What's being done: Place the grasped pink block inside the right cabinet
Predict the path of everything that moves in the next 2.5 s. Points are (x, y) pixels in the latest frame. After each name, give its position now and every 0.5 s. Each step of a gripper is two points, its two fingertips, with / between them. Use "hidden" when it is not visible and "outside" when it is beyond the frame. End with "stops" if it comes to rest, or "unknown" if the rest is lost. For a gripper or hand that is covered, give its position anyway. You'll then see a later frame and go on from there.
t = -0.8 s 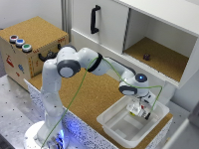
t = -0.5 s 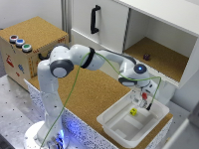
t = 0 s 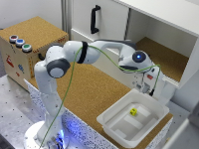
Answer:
pinkish-red block: (150, 76) (155, 66) (156, 64) stops
gripper: (153, 74)/(149, 72) (159, 63)/(155, 61) (159, 62)/(155, 60) (160, 60)/(156, 59) (164, 61)/(153, 57) (164, 61)/(153, 57)

